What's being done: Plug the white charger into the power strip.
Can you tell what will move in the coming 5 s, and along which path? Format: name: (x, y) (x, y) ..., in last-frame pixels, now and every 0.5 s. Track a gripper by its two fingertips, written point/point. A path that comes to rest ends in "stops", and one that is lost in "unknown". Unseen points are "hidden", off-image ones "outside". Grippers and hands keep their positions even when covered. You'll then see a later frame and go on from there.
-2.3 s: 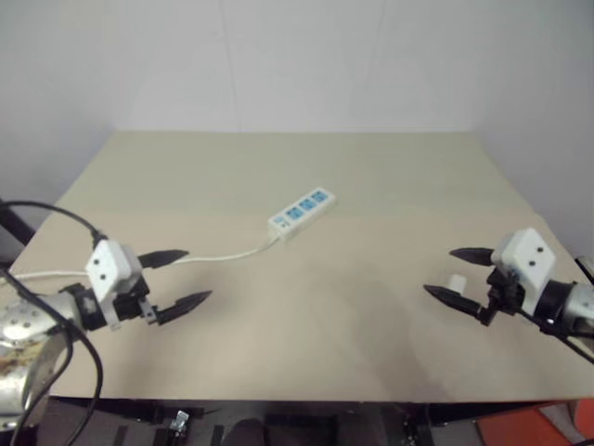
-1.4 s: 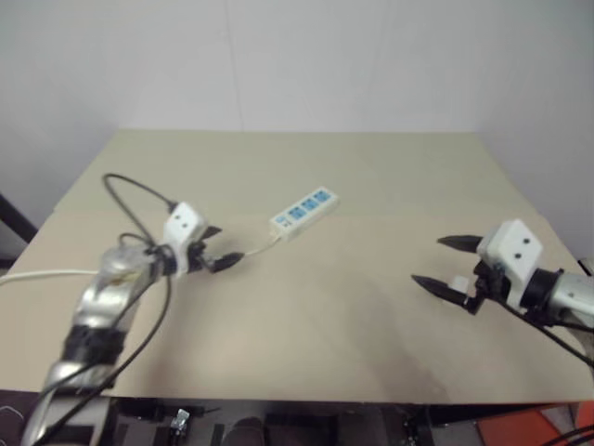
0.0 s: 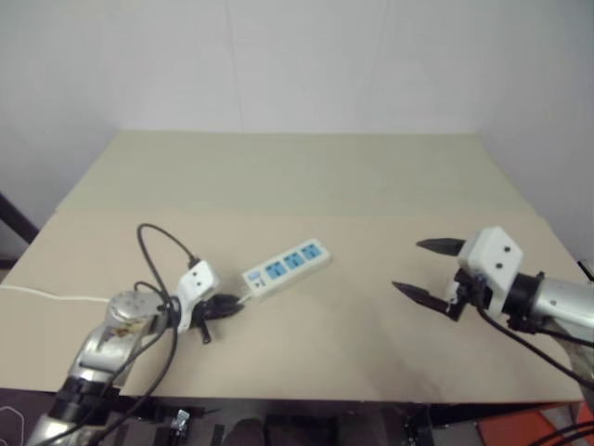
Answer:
white power strip with blue sockets: (287, 269) (288, 267) (289, 265) (291, 262) (322, 303) stops
white charger: (456, 289) (456, 289) (456, 289) (456, 289) (456, 289) (456, 289) (456, 289) (454, 290) (451, 291) (414, 271) (341, 254)
left gripper: (240, 298)/(245, 306) (250, 284)/(259, 301) (256, 272)/(271, 292) (264, 261)/(283, 284) (291, 284)/(298, 321) stops
right gripper: (415, 243)/(392, 282) (410, 240)/(386, 280) (407, 241)/(383, 281) (405, 242)/(381, 282) (411, 244)/(394, 287) (423, 263)/(430, 294) (434, 282)/(467, 301) (432, 286)/(470, 306) (433, 287)/(465, 303) (403, 271)/(413, 284) (332, 251)/(326, 268)

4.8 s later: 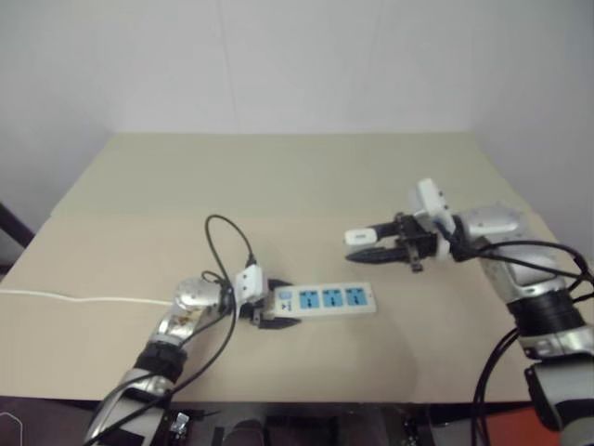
white charger: (360, 242) (313, 272) (307, 284) (305, 286) (306, 285) (307, 284) (308, 282) (307, 286) (306, 291) stops
right gripper: (351, 238)/(344, 257) (303, 270)/(298, 284) (298, 280)/(294, 295) (297, 282)/(293, 298) (297, 280)/(293, 294) (297, 278)/(293, 290) (296, 275)/(291, 286) (294, 279)/(291, 292) (292, 283)/(290, 297) (288, 282)/(287, 297) (290, 285)/(287, 323)

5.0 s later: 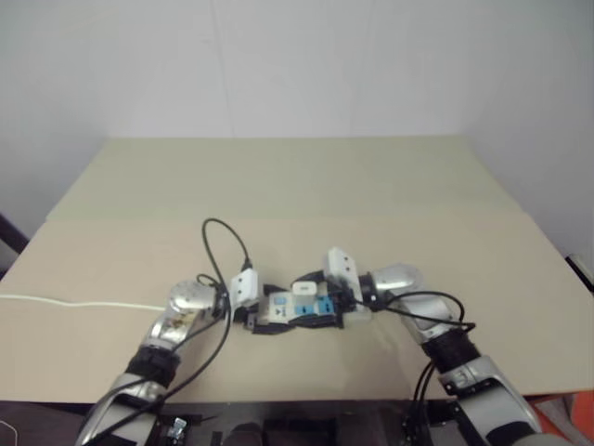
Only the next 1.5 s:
left gripper: (289, 291)/(295, 327) (282, 281)/(287, 321) (240, 273)/(245, 319) (199, 276)/(208, 322)
right gripper: (290, 285)/(287, 323) (323, 267)/(319, 305) (381, 257)/(373, 295) (420, 264)/(408, 302)

